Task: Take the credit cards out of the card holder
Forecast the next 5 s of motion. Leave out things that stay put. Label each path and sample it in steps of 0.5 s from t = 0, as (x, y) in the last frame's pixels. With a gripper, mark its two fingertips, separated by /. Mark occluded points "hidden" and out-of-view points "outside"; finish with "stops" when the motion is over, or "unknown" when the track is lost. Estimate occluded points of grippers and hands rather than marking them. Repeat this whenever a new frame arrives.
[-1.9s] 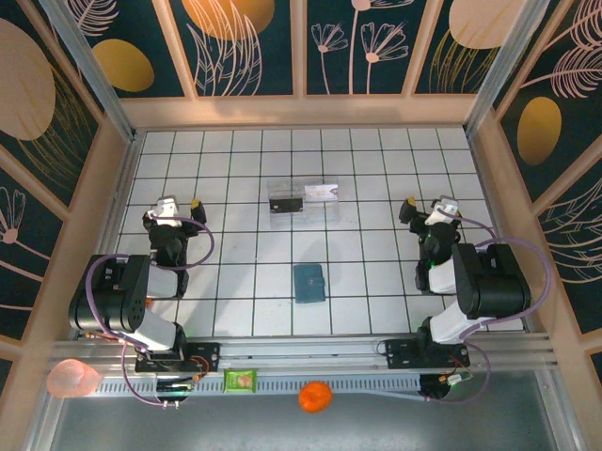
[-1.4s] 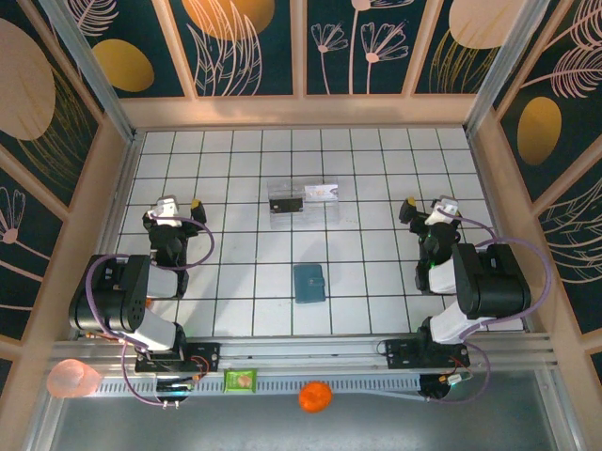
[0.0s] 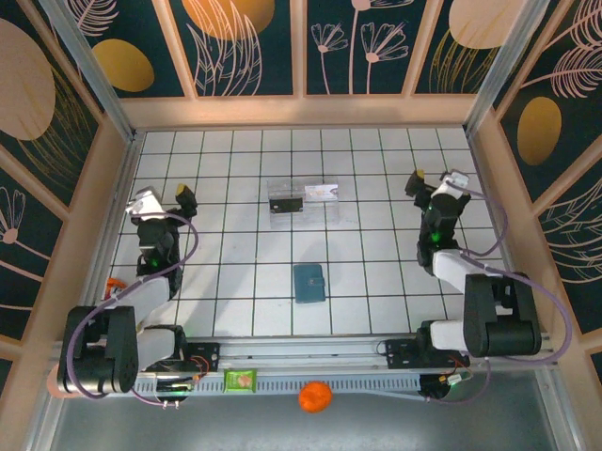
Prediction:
teal card holder: (309, 283) (309, 283) (309, 283) (309, 283) (309, 283) (306, 284) (309, 265) (307, 244) (300, 230) (295, 227) (292, 227)
robot's left gripper: (147, 199)/(179, 186) (158, 222)/(170, 199) (221, 230)/(236, 218) (256, 256)/(274, 250) (261, 258)/(277, 254) (267, 262)/(282, 259) (274, 260)/(288, 259) (282, 250)/(291, 253) (285, 237)/(292, 244) (288, 229)/(291, 234) (287, 230)/(288, 231)
robot's right gripper: (423, 174)/(455, 187) (387, 186)/(408, 201) (321, 234)/(338, 237) (315, 264)/(329, 265) (313, 269)/(324, 270) (312, 267)/(312, 267) (312, 249)/(312, 250) (314, 228)/(315, 228) (308, 215)/(308, 215) (305, 207)/(305, 207) (302, 206)/(302, 206)

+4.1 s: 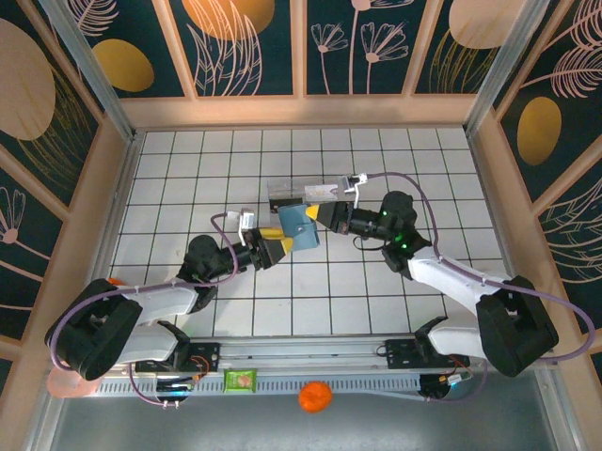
teal card holder: (298, 227) (295, 227) (291, 227) (288, 222) (284, 217) (284, 218) (283, 219) (287, 223) (291, 224) stops
robot's left gripper: (286, 233)/(292, 241) (289, 230)/(291, 234) (287, 231)/(287, 231) (288, 224)/(289, 224) (283, 221)/(284, 221) (283, 223)/(284, 223) (281, 224)/(282, 224) (283, 226)/(285, 226) (287, 227)/(289, 228) stops
robot's right gripper: (308, 211)/(308, 211) (304, 207)/(304, 207) (302, 201)/(305, 204) (301, 204)/(314, 207) (291, 215)/(304, 217) (285, 215)/(297, 216) (291, 215)/(291, 216) (298, 218)/(299, 218) (324, 218)/(331, 218) (318, 227)/(328, 224) (307, 229)/(319, 226)

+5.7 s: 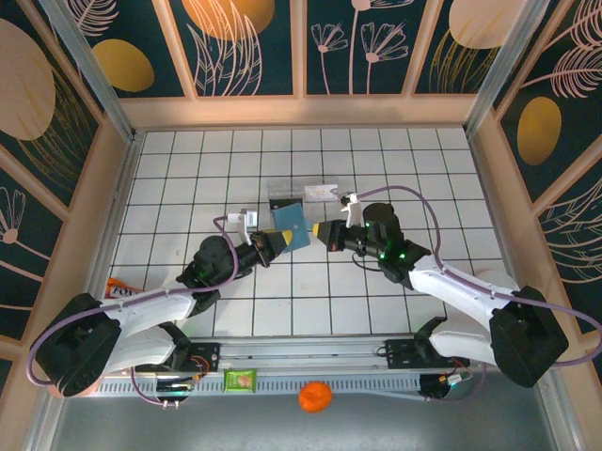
teal card holder: (291, 228) (302, 245) (312, 261) (305, 256) (312, 256) stops
robot's left gripper: (288, 232)/(289, 232) (302, 254)/(303, 254) (292, 270)/(302, 267) (272, 252)/(289, 249) (274, 257)/(291, 255) (289, 251)/(301, 250) (295, 250)/(306, 250) (290, 245)/(302, 245) (282, 249)/(295, 248) (281, 255)/(293, 254) (286, 254)/(294, 253)
robot's right gripper: (315, 227)/(315, 227) (325, 255)/(325, 255) (330, 263)/(330, 263) (311, 249)/(311, 249) (341, 257)/(341, 257) (343, 261)/(354, 262) (353, 247)/(372, 250) (322, 238)/(337, 238) (328, 256)/(335, 256) stops

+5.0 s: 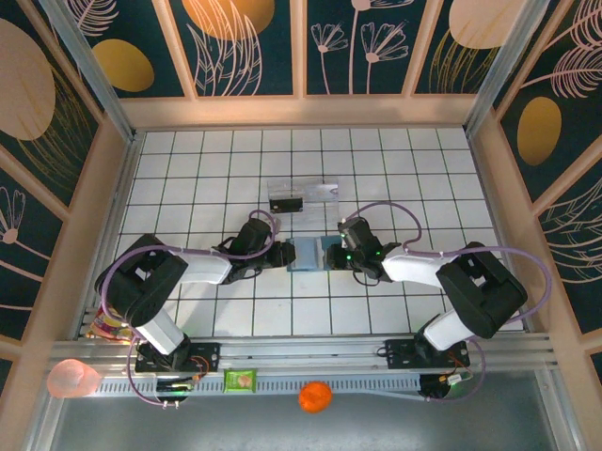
robot's left gripper: (286, 254)/(294, 253) (287, 252)/(291, 251) (289, 248)/(294, 247) (292, 249)/(296, 247) (292, 249)/(296, 248) (292, 249)/(292, 249) (288, 251)/(288, 251) (285, 252)/(285, 252) stops
robot's right gripper: (330, 257)/(334, 257) (329, 257)/(334, 257) (328, 256)/(333, 256) (327, 256)/(331, 256) (326, 256)/(330, 257) (319, 254)/(332, 254) (295, 249)/(313, 249) (295, 254)/(313, 253) (297, 254)/(316, 253) (317, 246)/(338, 247) (314, 251)/(330, 251)

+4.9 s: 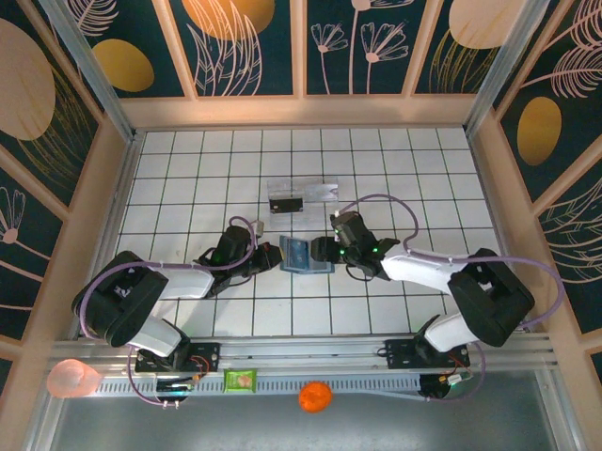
blue credit card: (298, 255) (298, 255) (296, 255) (294, 256) (297, 256) (298, 257) (298, 257) (298, 257) (299, 257) (299, 257) (316, 257)
robot's left gripper: (282, 254)/(282, 254) (281, 254)/(281, 254) (280, 255)/(280, 255) (278, 258)/(278, 258) (280, 258)/(281, 258) (274, 254)/(279, 252) (292, 248)/(293, 248) (287, 252)/(287, 252) stops
robot's right gripper: (315, 248)/(332, 248) (315, 254)/(329, 255) (310, 253)/(323, 253) (304, 254)/(317, 253) (286, 254)/(299, 253) (299, 243)/(306, 244) (304, 251)/(309, 252) (305, 254)/(311, 256) (303, 255)/(309, 257) (307, 256)/(307, 256) (323, 256)/(323, 256)

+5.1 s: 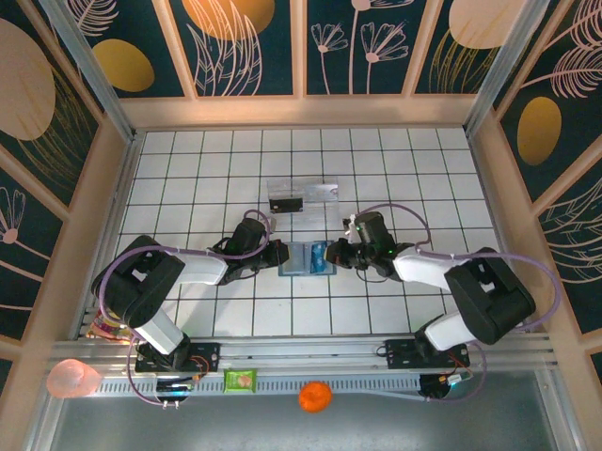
blue credit card: (319, 257) (308, 240) (296, 222) (285, 204) (316, 198) (348, 191) (355, 194) (345, 203) (335, 198) (325, 182) (315, 167)
clear plastic card stand: (304, 203) (304, 203) (304, 203) (304, 203) (304, 203) (304, 203) (303, 203) (302, 204) (299, 204) (293, 205) (288, 206)
robot's left gripper: (288, 253)/(288, 253) (285, 244)/(292, 243) (254, 232)/(267, 227) (248, 240)/(261, 234) (248, 244)/(262, 237) (252, 246)/(264, 240) (251, 242)/(263, 236) (250, 243)/(262, 237) (249, 243)/(261, 237) (247, 244)/(260, 237) (240, 233)/(251, 227)
robot's right gripper: (326, 256)/(326, 256) (326, 236)/(326, 236) (304, 215)/(305, 215) (294, 210)/(294, 210) (302, 199)/(302, 199) (364, 180)/(364, 180) (355, 198)/(356, 198) (346, 205)/(347, 205) (333, 211)/(333, 211) (313, 209)/(314, 209) (319, 171)/(320, 171)

